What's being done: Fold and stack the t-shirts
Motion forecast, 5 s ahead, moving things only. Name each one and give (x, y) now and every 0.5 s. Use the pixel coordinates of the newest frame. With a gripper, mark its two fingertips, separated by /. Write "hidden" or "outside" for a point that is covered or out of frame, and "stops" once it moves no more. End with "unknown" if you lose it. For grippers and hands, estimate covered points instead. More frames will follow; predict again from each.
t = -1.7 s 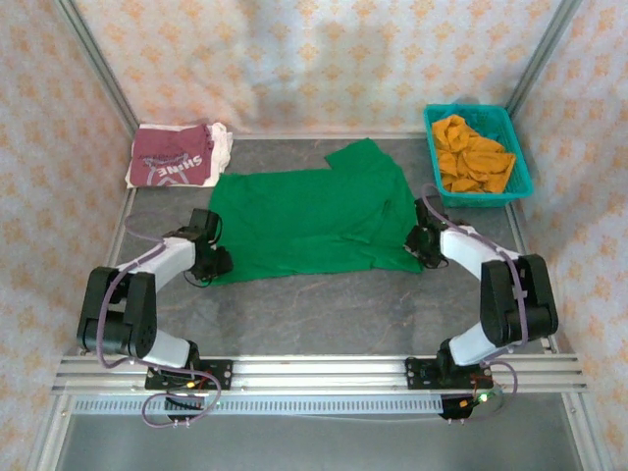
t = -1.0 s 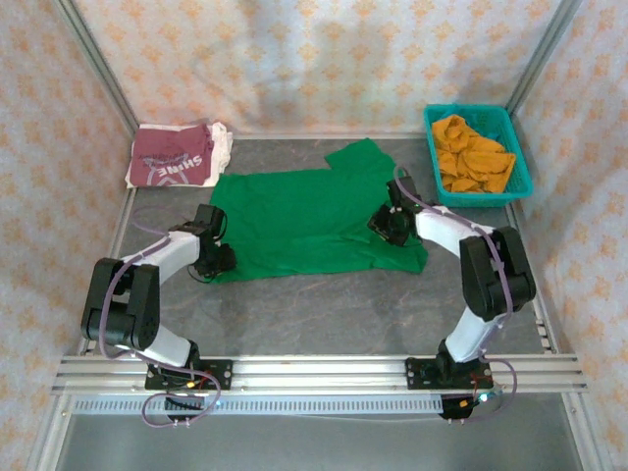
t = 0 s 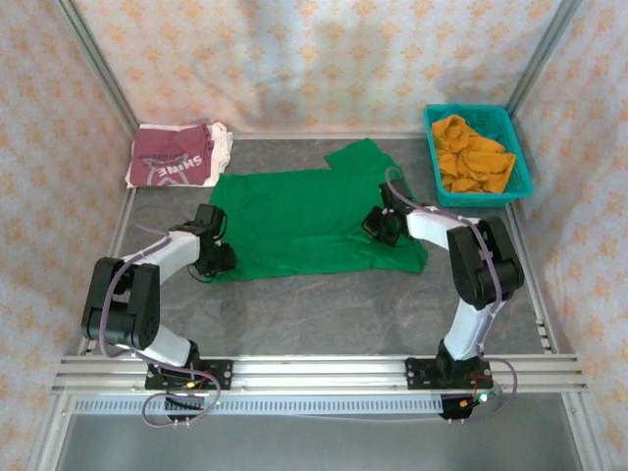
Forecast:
green t-shirt: (319, 219) (319, 219) (319, 219) (319, 219) (319, 219) (319, 219) (319, 219) (319, 219) (322, 228) (325, 237) (325, 237)
robot's left gripper: (221, 269)/(229, 266) (221, 269)/(229, 266) (222, 267)/(229, 265) (222, 267)/(229, 265) (222, 266)/(229, 264) (222, 266)/(229, 264) (222, 266)/(229, 263) (221, 268)/(228, 265) (219, 287)/(226, 284) (226, 223)/(235, 218) (238, 220)/(246, 217)
robot's right gripper: (367, 230)/(368, 231) (370, 228)/(377, 233) (367, 236)/(374, 242) (366, 233)/(372, 238) (365, 230)/(367, 231) (360, 208)/(361, 209) (352, 200)/(360, 205) (379, 246)/(384, 249) (397, 270)/(402, 274) (388, 211)/(396, 217) (370, 202)/(378, 206)

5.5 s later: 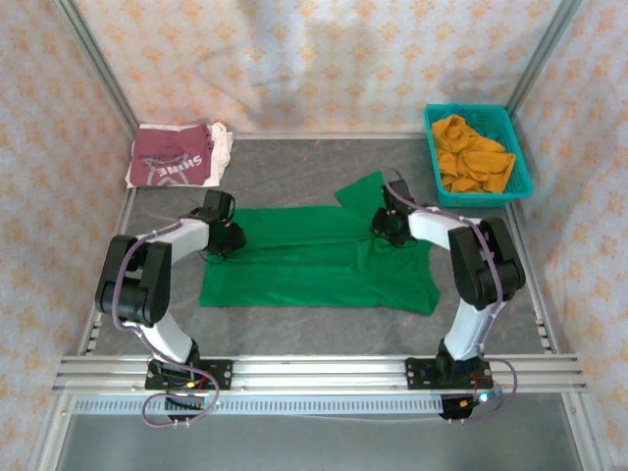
robot's left gripper: (231, 245)/(239, 242) (224, 213)/(233, 208) (215, 211)/(227, 207) (221, 215)/(232, 211) (220, 211)/(220, 211) (213, 217)/(224, 214) (220, 218)/(224, 217) (221, 216)/(221, 216) stops
robot's right gripper: (376, 228)/(384, 232) (373, 194)/(382, 199) (370, 163)/(382, 168) (372, 167)/(383, 172) (371, 168)/(383, 173) (370, 170)/(382, 175) (370, 171)/(382, 177) (368, 161)/(382, 166) (368, 164)/(382, 168) (368, 165)/(382, 169) (375, 169)/(375, 169)

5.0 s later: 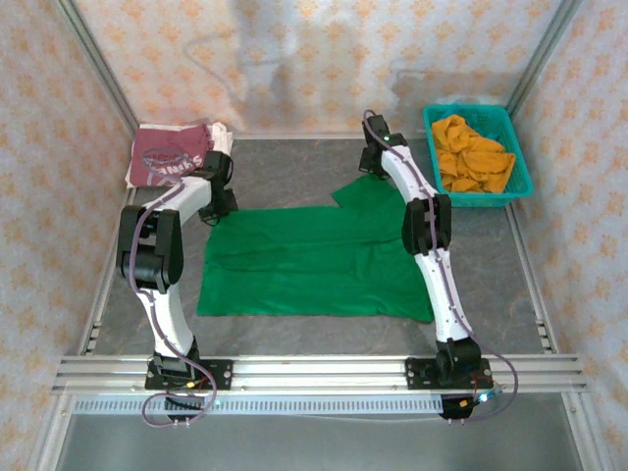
green t-shirt: (323, 256) (322, 249) (321, 247) (320, 245) (319, 250) (319, 254) (319, 256) (318, 261) (317, 265) stops
robot's left gripper: (219, 212)/(219, 212) (217, 202)/(217, 202) (217, 195)/(217, 195) (207, 198)/(207, 198) (200, 211)/(200, 211) (201, 210)/(201, 210) (202, 226)/(202, 226) (201, 241)/(201, 241) (189, 251)/(202, 246) (234, 229)/(247, 229) (241, 233)/(254, 234)
robot's right gripper: (375, 169)/(375, 169) (373, 142)/(373, 142) (376, 145)/(377, 145) (393, 147)/(393, 147) (403, 168)/(403, 168) (408, 169)/(409, 169) (410, 186)/(410, 186) (415, 198)/(415, 198) (418, 222)/(426, 225) (370, 213)/(383, 215) (353, 226)/(367, 227)

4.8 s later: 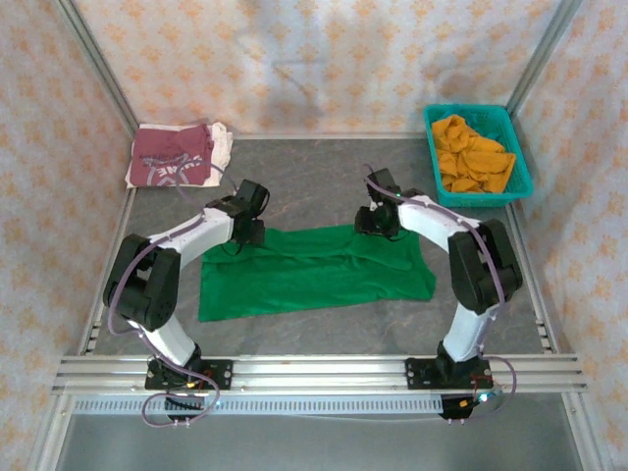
robot's left gripper: (241, 233)/(255, 234) (239, 233)/(253, 234) (236, 235)/(249, 236) (232, 238)/(245, 238) (229, 237)/(243, 238) (217, 239)/(230, 237) (203, 250)/(216, 246) (211, 248)/(211, 248) (203, 254)/(213, 251) (210, 252)/(210, 252) (200, 247)/(200, 247)
robot's right gripper: (361, 228)/(375, 229) (359, 229)/(363, 230) (360, 230)/(360, 230) (362, 254)/(366, 255) (371, 249)/(377, 250) (353, 243)/(358, 244) (351, 242)/(355, 243) (353, 244)/(358, 245) (355, 247)/(358, 248) (355, 246)/(358, 247) (360, 243)/(362, 243)

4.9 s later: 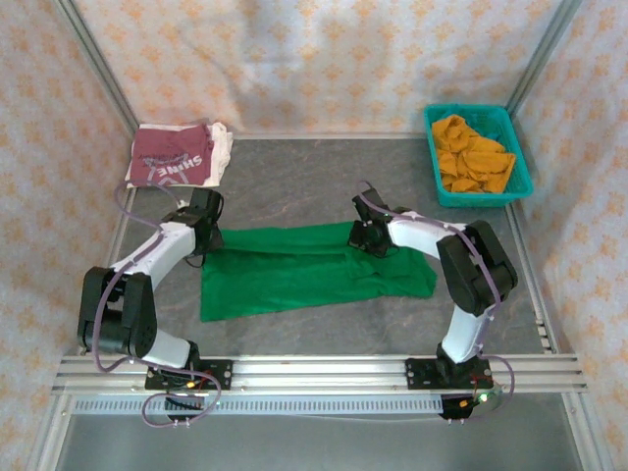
green t-shirt: (316, 266) (317, 266) (312, 270) (308, 272) (306, 272) (304, 269) (294, 249) (294, 249) (299, 235) (301, 225) (299, 226)
robot's left gripper: (200, 244)/(200, 244) (198, 252)/(198, 252) (184, 244)/(188, 242) (175, 249)/(178, 248) (181, 246)/(190, 242) (215, 243)/(222, 241) (221, 241)/(229, 239) (234, 234)/(240, 233) (233, 245)/(239, 244) (245, 244)/(252, 242) (240, 238)/(245, 237)
robot's right gripper: (359, 244)/(361, 245) (360, 243)/(362, 244) (371, 241)/(376, 243) (373, 240)/(378, 242) (371, 238)/(376, 240) (365, 227)/(369, 229) (343, 175)/(348, 177) (360, 210)/(361, 210) (354, 198)/(355, 198) (349, 174)/(352, 175) (366, 184)/(372, 188)

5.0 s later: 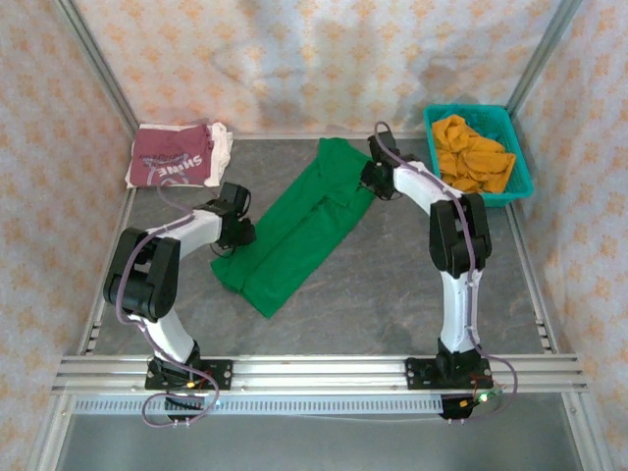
robot's left gripper: (240, 238)/(245, 237) (239, 256)/(244, 254) stops
robot's right gripper: (366, 184)/(372, 187) (358, 178)/(364, 183) (351, 178)/(357, 184) (351, 179)/(351, 179) (357, 173)/(357, 173) (364, 165)/(364, 165) (369, 174)/(369, 174) (374, 178)/(377, 181) (371, 180)/(376, 184) (357, 199)/(364, 205) (354, 200)/(360, 206)

